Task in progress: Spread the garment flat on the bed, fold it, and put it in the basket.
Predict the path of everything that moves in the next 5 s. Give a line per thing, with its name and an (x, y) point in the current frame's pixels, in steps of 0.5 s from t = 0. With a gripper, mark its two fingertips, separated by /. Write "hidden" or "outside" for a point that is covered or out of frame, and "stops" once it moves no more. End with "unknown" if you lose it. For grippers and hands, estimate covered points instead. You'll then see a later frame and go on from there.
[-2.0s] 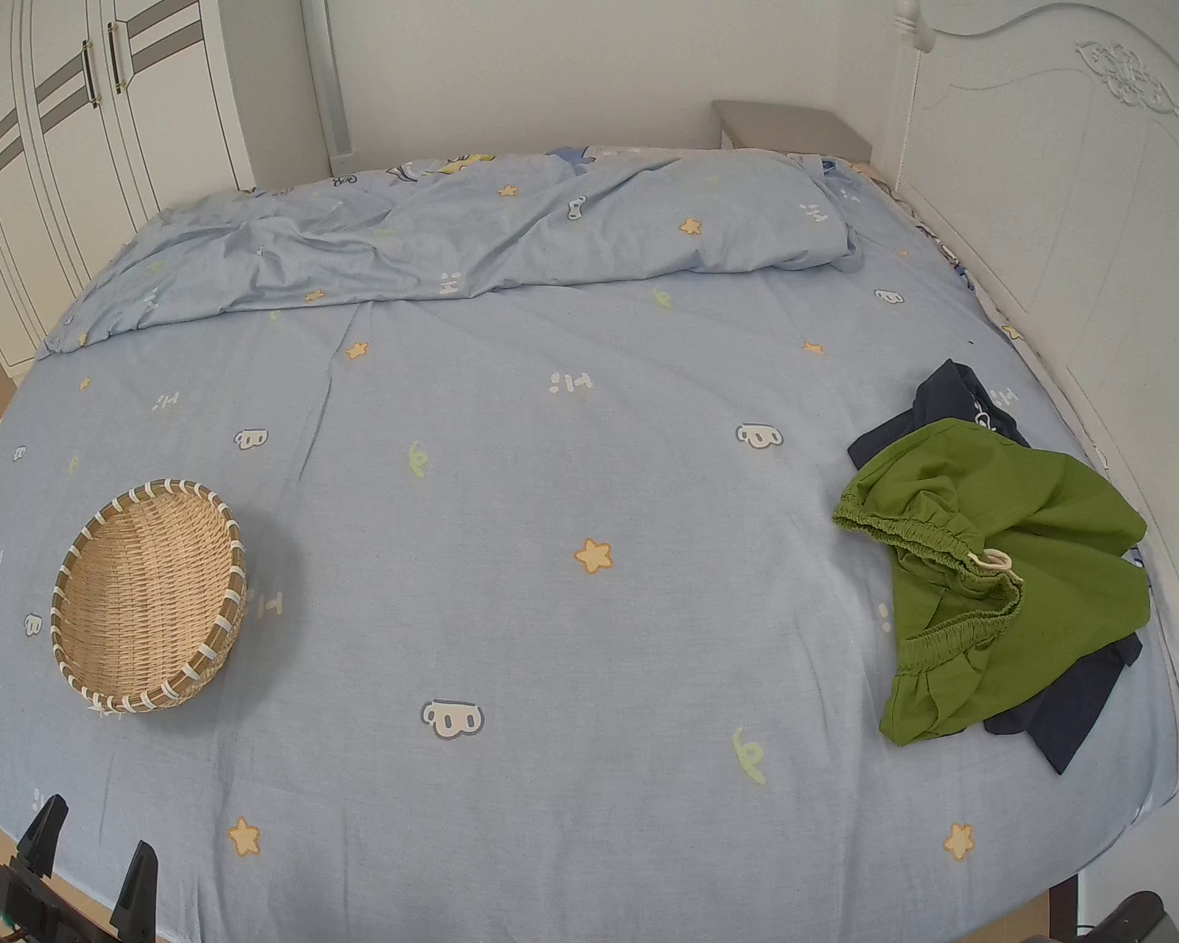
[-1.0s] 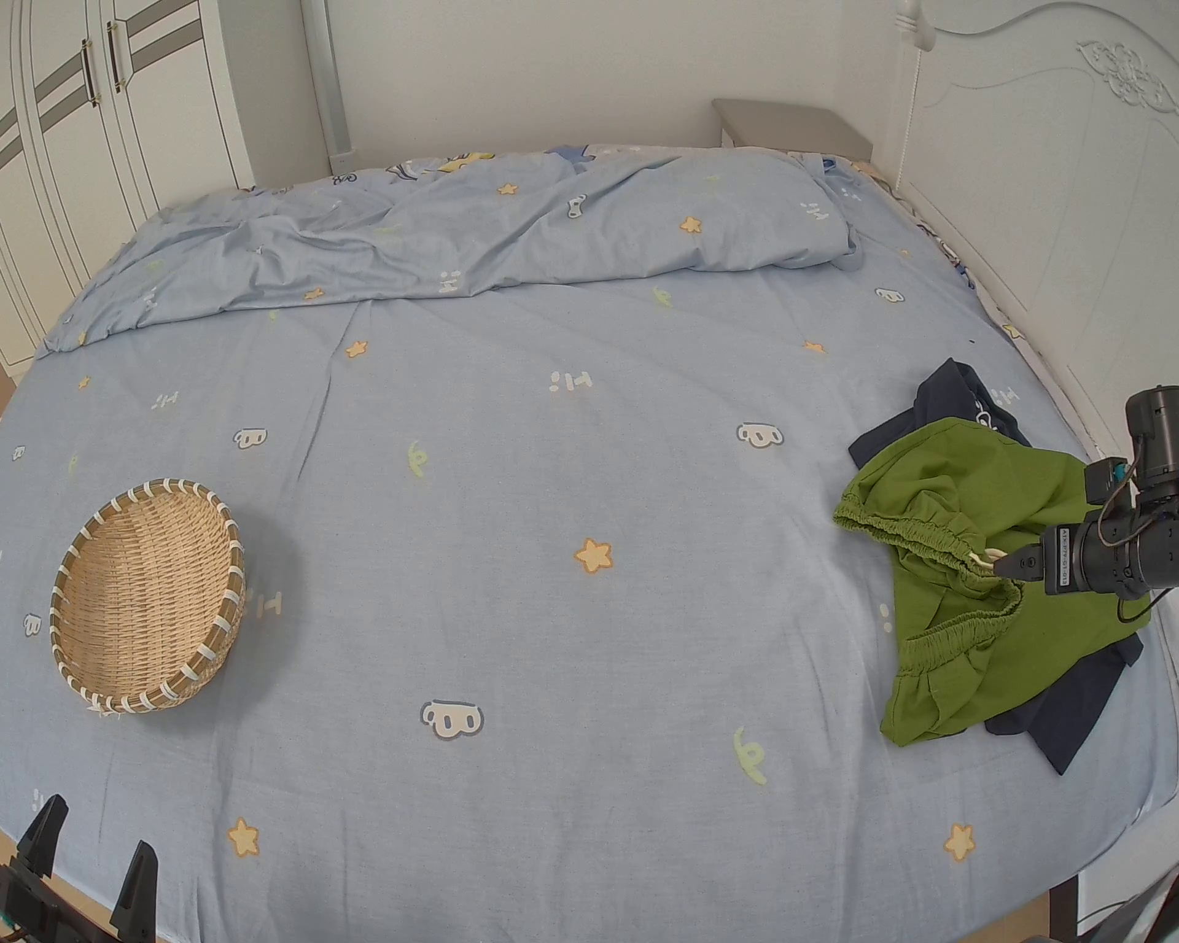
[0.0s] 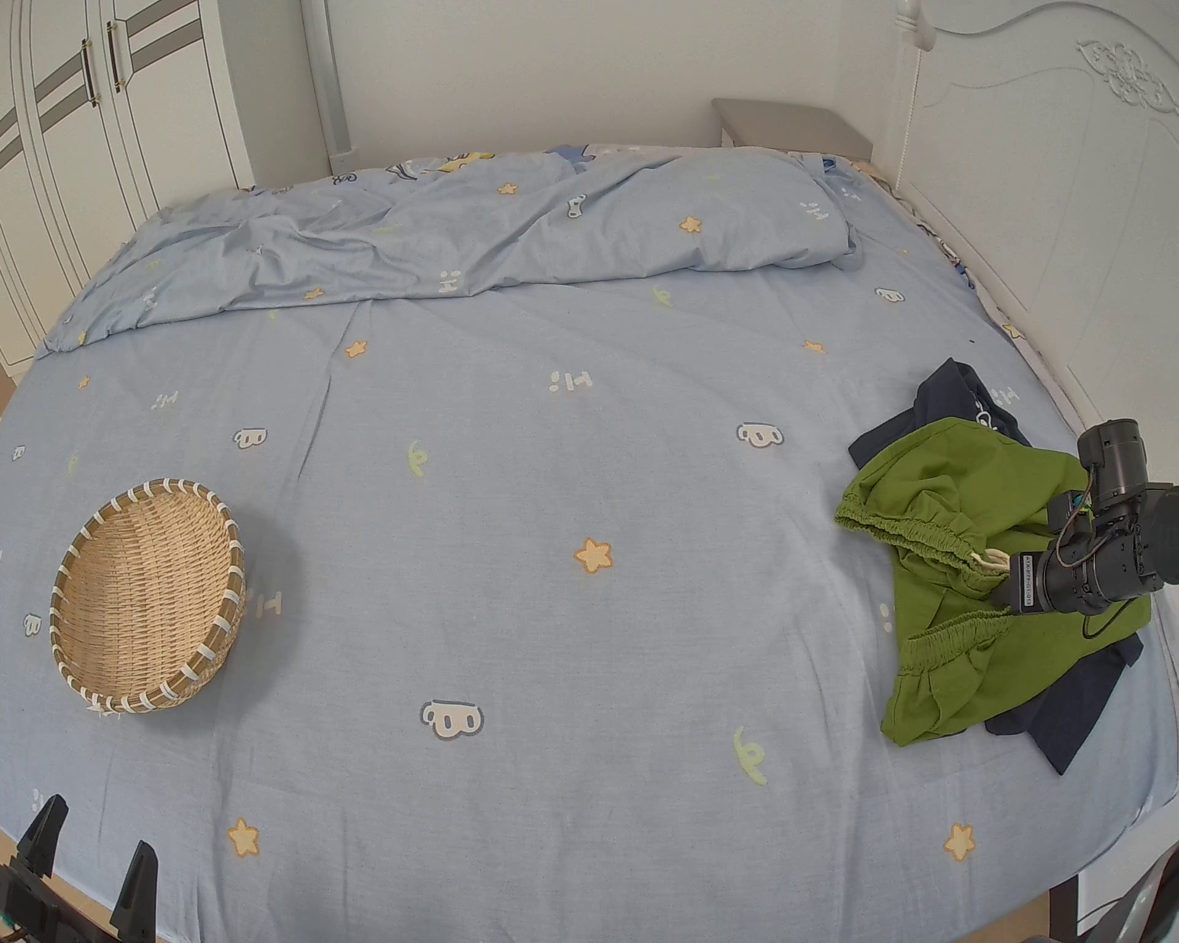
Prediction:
green shorts: (995, 571) (957, 581) (918, 591) (866, 606) (755, 642) (667, 670) stops
robot's left gripper: (57, 792)/(140, 840) (57, 792)/(140, 840) (57, 792)/(140, 840) (57, 792)/(140, 840) (57, 792)/(140, 840) (58, 792)/(141, 840) (39, 776)/(120, 830) (68, 713)/(105, 774) (264, 682)/(314, 690) (344, 764)/(377, 751) (379, 788)/(413, 765)
robot's right gripper: (990, 598)/(1010, 596) (980, 580)/(988, 581) (911, 518)/(919, 520) (695, 432)/(707, 434) (456, 510)/(478, 511) (407, 619)/(523, 611) (587, 535)/(693, 553) (790, 559)/(859, 584) (869, 590)/(925, 612) (893, 610)/(945, 629) (897, 615)/(947, 632)

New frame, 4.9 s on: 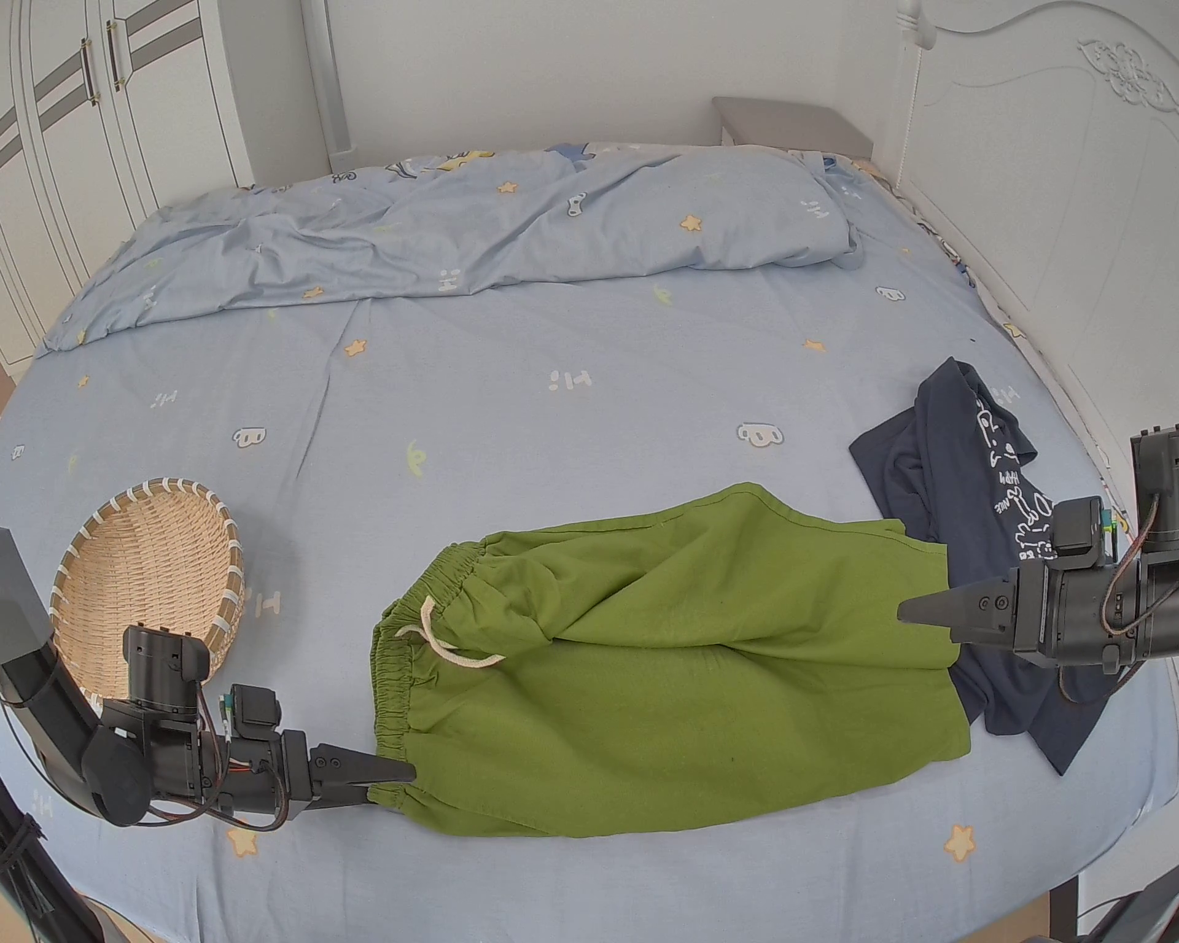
green shorts: (667, 670) (667, 670) (669, 670) (642, 670) (626, 670) (626, 670) (626, 670) (623, 675) (606, 700) (590, 724) (577, 745)
robot's left gripper: (371, 787)/(405, 765) (386, 781)/(420, 755) (400, 764)/(406, 759) (331, 743)/(333, 738) (306, 732)/(307, 727) (305, 728)/(307, 723) (307, 727)/(308, 722) (307, 727)/(308, 722) (298, 726)/(299, 721) (267, 766)/(268, 761) (244, 826)/(247, 824)
robot's right gripper: (896, 615)/(946, 633) (896, 614)/(947, 632) (894, 618)/(945, 635) (891, 647)/(939, 663) (904, 726)/(942, 740) (886, 768)/(921, 770) (855, 790)/(889, 787) (851, 795)/(875, 792) (870, 790)/(873, 790) (859, 826)/(862, 825) (856, 870)/(859, 868)

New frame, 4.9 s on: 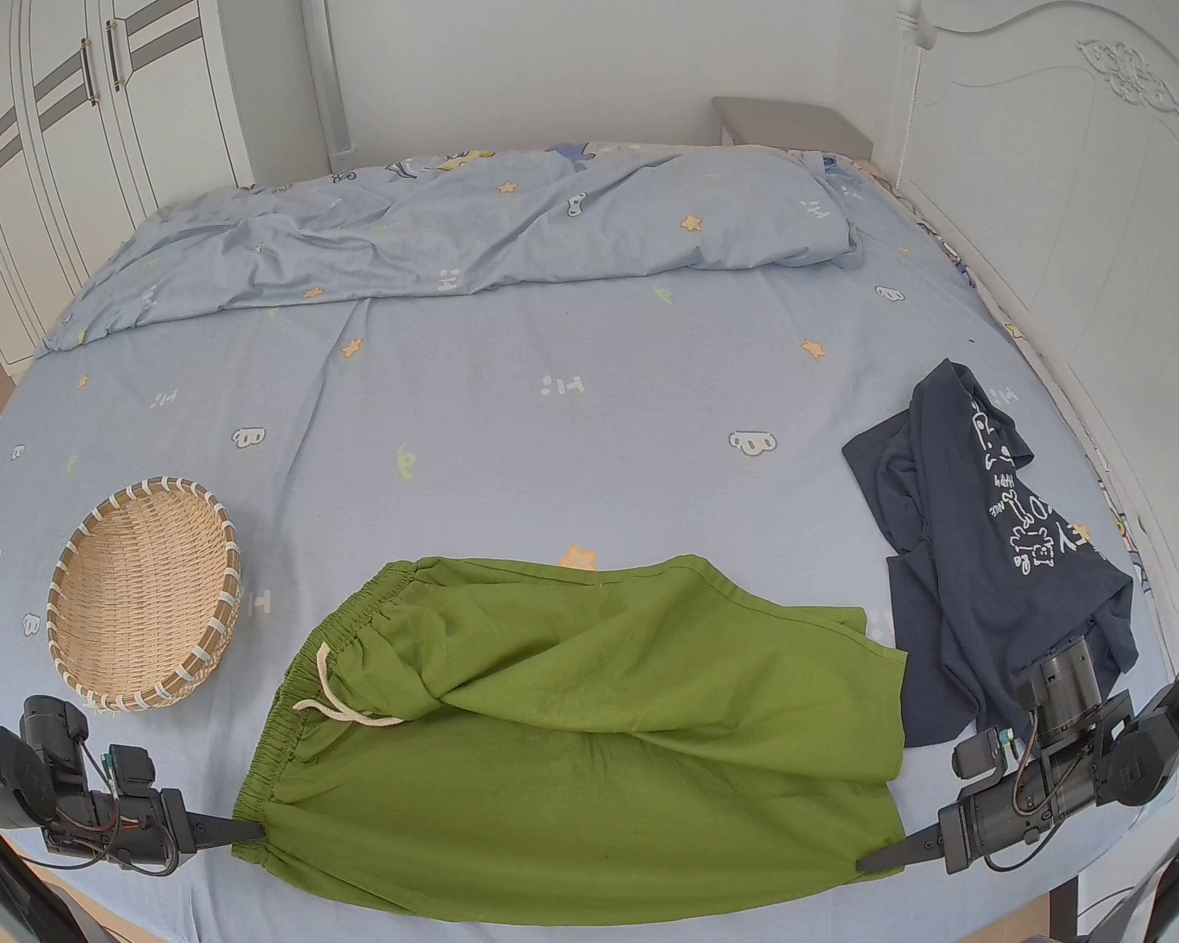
robot's left gripper: (252, 825)/(255, 823) (248, 836)/(251, 835) (252, 851)/(260, 848) (232, 850)/(270, 838) (195, 760)/(231, 742) (271, 608)/(310, 543) (336, 628)/(383, 567) (361, 638)/(402, 589) (368, 613)/(373, 606) (301, 609)/(305, 604) (303, 622)/(308, 616)
robot's right gripper: (856, 864)/(859, 862) (853, 871)/(856, 869) (853, 873)/(858, 871) (845, 878)/(884, 857) (889, 789)/(930, 773) (934, 594)/(972, 592) (930, 585)/(968, 584) (922, 597)/(961, 595) (918, 603)/(957, 601) (896, 630)/(937, 629) (858, 657)/(901, 657)

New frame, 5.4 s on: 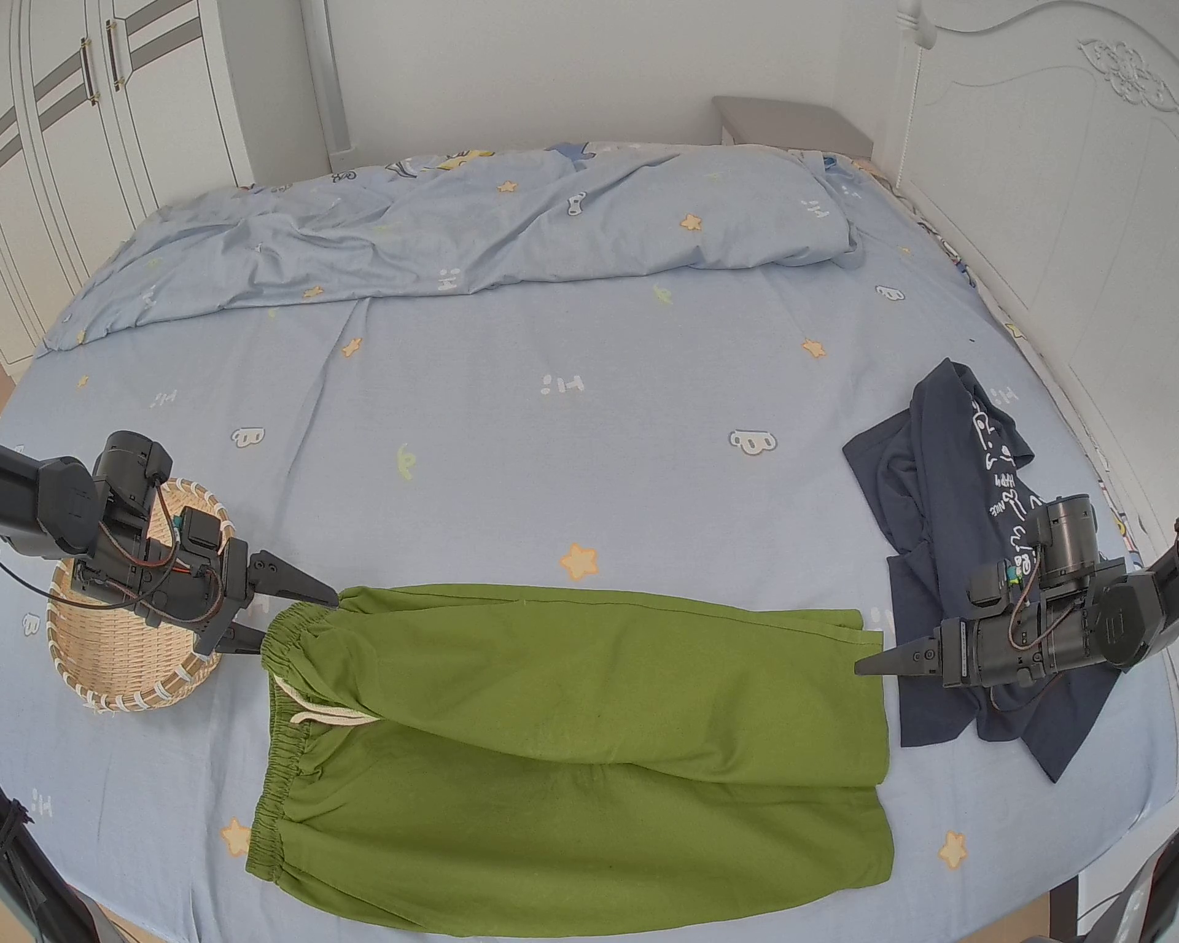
green shorts: (566, 755) (566, 755) (566, 755) (563, 749) (557, 739) (556, 737) (556, 737) (558, 735) (570, 716) (583, 675) (581, 647)
woven wicker basket: (144, 595) (133, 610) stops
robot's left gripper: (285, 640)/(328, 594) (312, 636)/(354, 588) (332, 622)/(374, 572) (350, 588)/(355, 582) (334, 535)/(339, 529) (333, 534)/(338, 527) (333, 534)/(338, 528) (333, 535)/(338, 529) (332, 524)/(337, 518) (324, 474)/(329, 469) (312, 459)/(317, 455)
robot's right gripper: (852, 670)/(896, 671) (854, 667)/(898, 668) (856, 662)/(900, 662) (857, 661)/(900, 661) (857, 648)/(901, 649) (838, 622)/(882, 625) (828, 640)/(870, 641) (856, 636)/(859, 636) (873, 549)/(876, 549) (853, 387)/(856, 387) (814, 334)/(818, 335)

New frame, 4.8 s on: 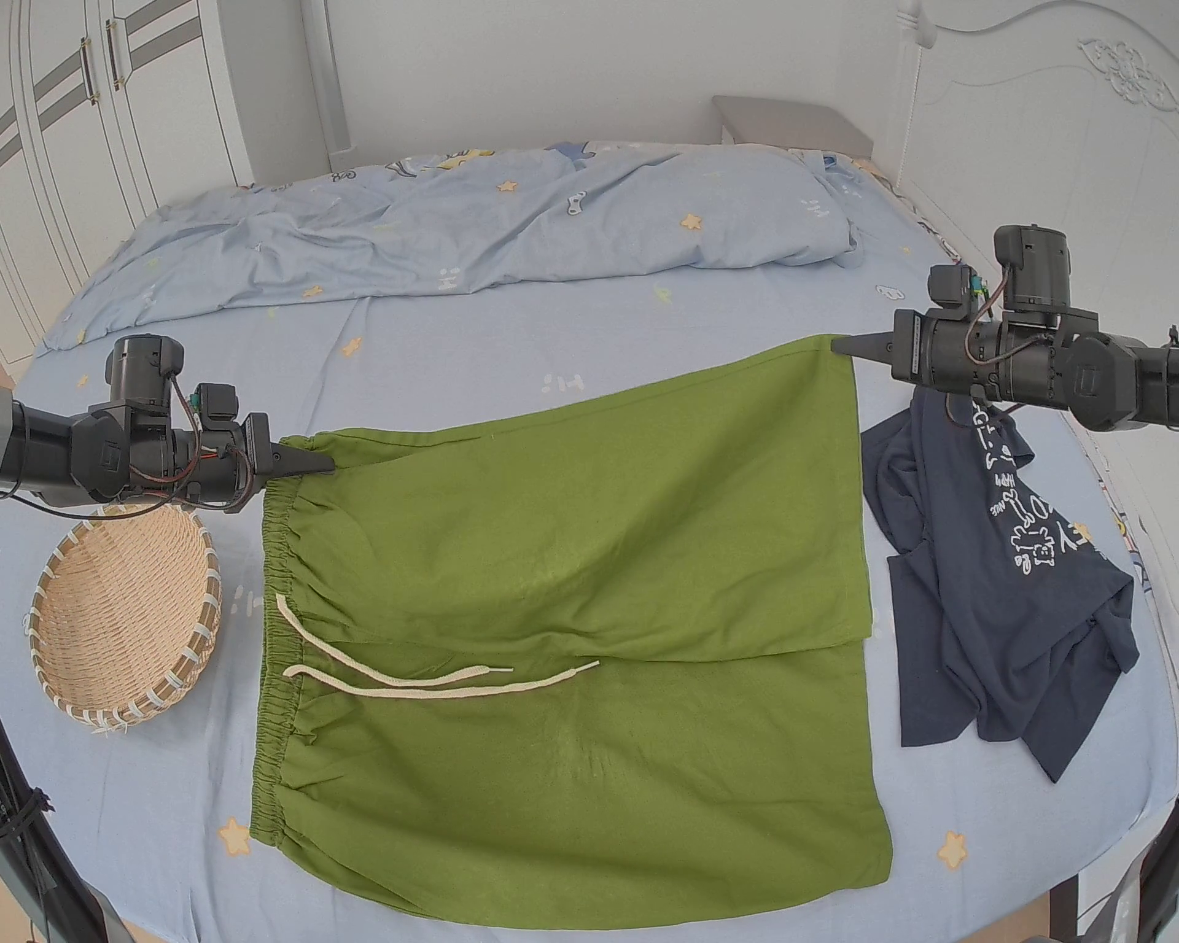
green shorts: (582, 652) (579, 640) (574, 659) (571, 670) stops
robot's left gripper: (319, 464)/(324, 459) (309, 452)/(315, 448) (308, 461)/(337, 440) (303, 452)/(350, 421) (272, 425)/(326, 391) (278, 647)/(335, 607) (273, 802)/(323, 783) (278, 825)/(320, 801) (281, 794)/(322, 772) (279, 812)/(313, 792) (277, 821)/(282, 818)
robot's right gripper: (829, 350)/(832, 351) (795, 332)/(799, 333) (758, 369)/(802, 375) (774, 343)/(830, 362) (833, 386)/(889, 410) (882, 541)/(930, 560) (924, 588)/(960, 604) (930, 588)/(962, 604) (929, 588)/(962, 605) (929, 588)/(961, 605) (926, 608)/(959, 623)

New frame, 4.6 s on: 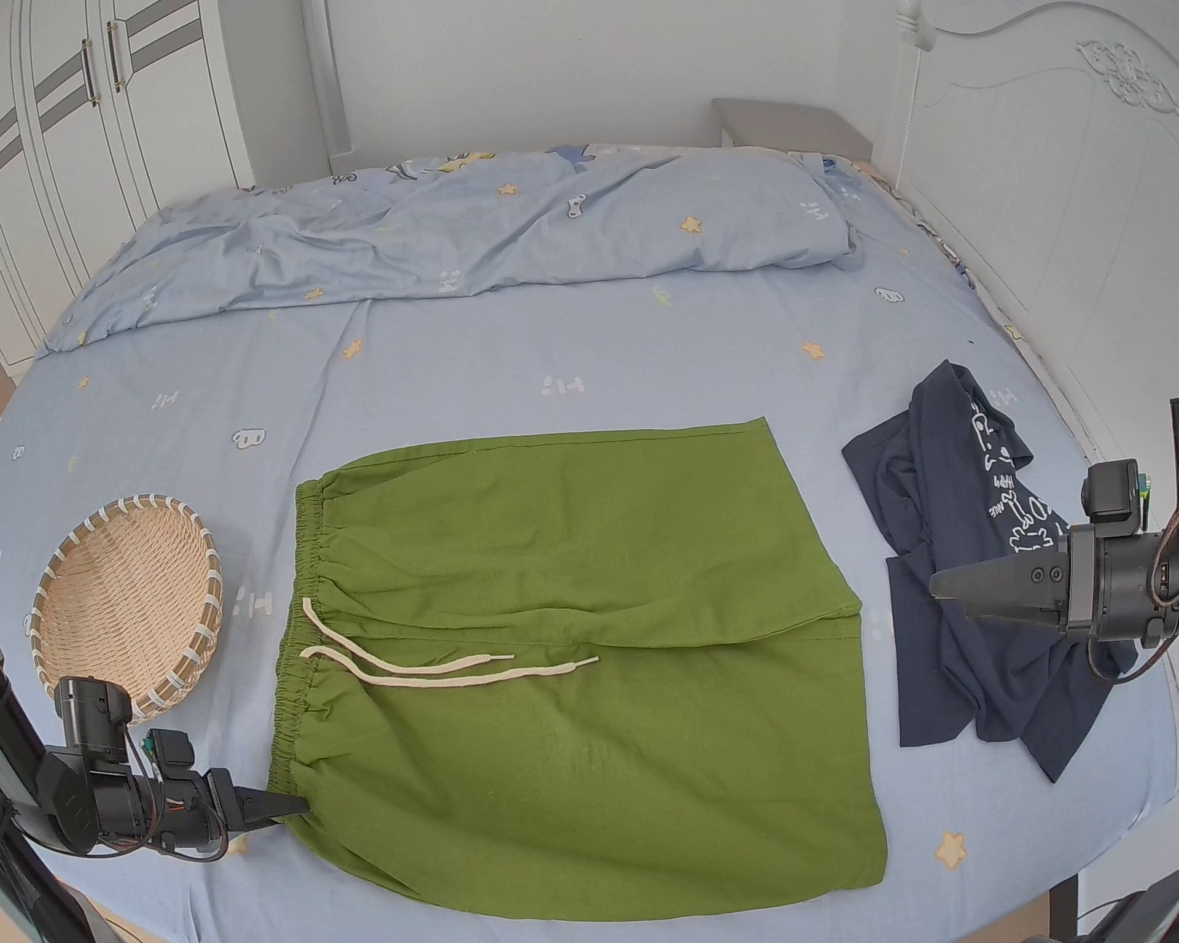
robot's left gripper: (281, 813)/(302, 800) (273, 824)/(277, 822) (261, 836)/(265, 835) stops
robot's right gripper: (929, 589)/(961, 605) (924, 624)/(958, 637) (889, 814)/(937, 796) (844, 869)/(894, 839) (817, 921)/(859, 887) (798, 914)/(839, 877) (820, 909)/(829, 902) (843, 914)/(845, 913) (856, 918)/(859, 917) (831, 923)/(873, 895) (808, 893)/(850, 869)

